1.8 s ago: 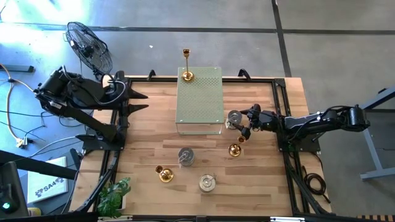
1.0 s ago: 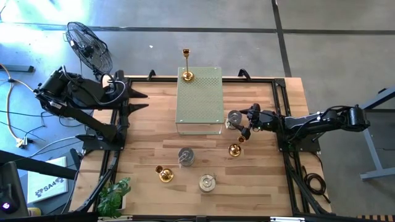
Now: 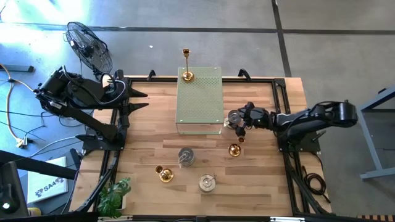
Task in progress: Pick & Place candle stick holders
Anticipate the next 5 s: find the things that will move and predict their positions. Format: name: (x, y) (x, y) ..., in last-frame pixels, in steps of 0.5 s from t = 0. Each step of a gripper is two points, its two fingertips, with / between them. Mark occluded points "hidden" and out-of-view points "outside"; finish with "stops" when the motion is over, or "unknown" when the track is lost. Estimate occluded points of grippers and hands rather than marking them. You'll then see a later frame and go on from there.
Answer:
silver metal cup candle holder: (234, 119) (233, 119) (236, 116) (243, 107) (246, 92) (238, 75) (223, 67) (213, 70) (210, 72) stops
robot's left gripper: (149, 97)/(150, 104) (149, 97)/(150, 104) (148, 96)/(150, 104) (149, 96)/(150, 104) (144, 94)/(145, 102) (145, 98)/(145, 106) (143, 101)/(143, 108) (140, 99)/(140, 106) stops
robot's right gripper: (227, 123)/(233, 111) (224, 122)/(230, 111) (231, 119)/(238, 109) (236, 110)/(244, 100) (238, 91)/(247, 79) (227, 77)/(235, 64) (212, 68)/(219, 56) (204, 73)/(210, 62) (203, 74)/(208, 63) (201, 75)/(207, 63) (200, 70)/(206, 58)

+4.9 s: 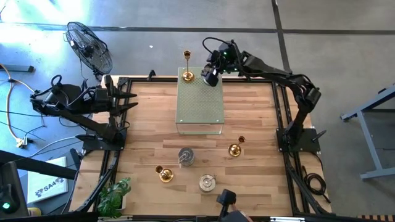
robot's left gripper: (139, 97)/(140, 104) (139, 97)/(140, 104) (139, 97)/(140, 104) (142, 99)/(143, 105) (145, 107)/(144, 114) (145, 107)/(144, 114) (144, 105)/(145, 112) (144, 107)/(144, 114) (144, 108)/(144, 116) (146, 116)/(144, 123) (146, 117)/(144, 124)
robot's right gripper: (200, 73)/(206, 61) (206, 66)/(212, 52) (223, 88)/(224, 71) (243, 121)/(245, 104) (246, 132)/(251, 115) (237, 142)/(245, 127) (241, 135)/(255, 129) (234, 145)/(249, 138) (232, 143)/(247, 137) stops

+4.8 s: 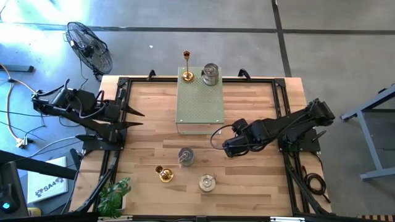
gold candlestick holder: hidden hidden (236, 147) (236, 147) (236, 147) (236, 147) (236, 147) (236, 147) hidden hidden (214, 142)
robot's left gripper: (146, 117)/(144, 124) (146, 117)/(144, 124) (146, 117)/(144, 124) (146, 116)/(144, 124) (146, 116)/(144, 124) (146, 116)/(144, 124) (146, 116)/(144, 124) (146, 117)/(144, 124) (146, 117)/(144, 124) (149, 114)/(149, 121) (164, 121)/(163, 128)
robot's right gripper: (232, 145)/(246, 138) (232, 144)/(245, 138) (232, 144)/(245, 138) (233, 144)/(246, 138) (232, 144)/(245, 137) (232, 145)/(245, 138) (233, 144)/(244, 139) (236, 143)/(243, 140) (237, 140)/(242, 137) (238, 144)/(243, 141) (226, 144)/(231, 140)

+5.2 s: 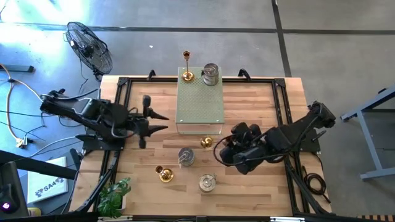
gold candlestick holder: (214, 142) (205, 127) (197, 113) (197, 116) (200, 123) (203, 120) (205, 118) (205, 118) (206, 116) stops
robot's left gripper: (170, 119)/(169, 126) (179, 122)/(178, 130) (193, 115)/(194, 122) (198, 115)/(200, 122) (202, 121)/(204, 128) (204, 115)/(206, 122) (207, 119)/(208, 126) (211, 116)/(212, 123) (211, 115)/(212, 118) (210, 113)/(210, 114) (210, 114)/(210, 114)
robot's right gripper: (222, 143)/(227, 139) (217, 131)/(221, 126) (212, 117)/(216, 110) (211, 121)/(213, 114) (210, 125)/(212, 118) (212, 123)/(214, 115) (212, 121)/(214, 113) (212, 119)/(214, 112) (211, 120)/(213, 112) (211, 122)/(213, 113) (211, 126)/(212, 115)

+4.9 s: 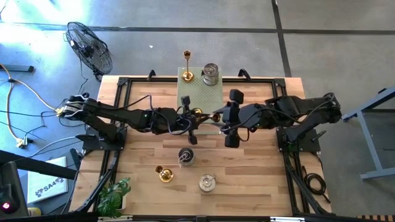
gold candlestick holder: (204, 115) (204, 113) (191, 98) (167, 70) (176, 62) (190, 76) (186, 81) (185, 81) (187, 81) stops
robot's left gripper: (210, 114)/(210, 114) (209, 113)/(210, 113) (195, 91)/(195, 92) (169, 63)/(170, 63) (185, 58)/(185, 58) (198, 70)/(198, 71) (188, 77)/(188, 78) (187, 75)/(187, 76) (192, 77)/(192, 77) stops
robot's right gripper: (211, 125)/(212, 115) (215, 117)/(220, 101) (241, 106)/(249, 89) (256, 111)/(264, 94) (261, 116)/(270, 100) (259, 120)/(267, 105) (264, 116)/(272, 100) (264, 116)/(272, 100) (263, 118)/(270, 102) stops

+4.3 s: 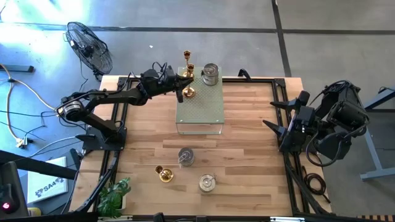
robot's left gripper: (193, 78)/(193, 79) (191, 76)/(192, 77) (191, 76)/(192, 77) (192, 79)/(192, 80) (192, 79)/(192, 80) (191, 78)/(193, 81) (191, 76)/(194, 84) (186, 76)/(191, 85) (169, 81)/(173, 90) (161, 101)/(162, 110) (168, 114)/(165, 124)

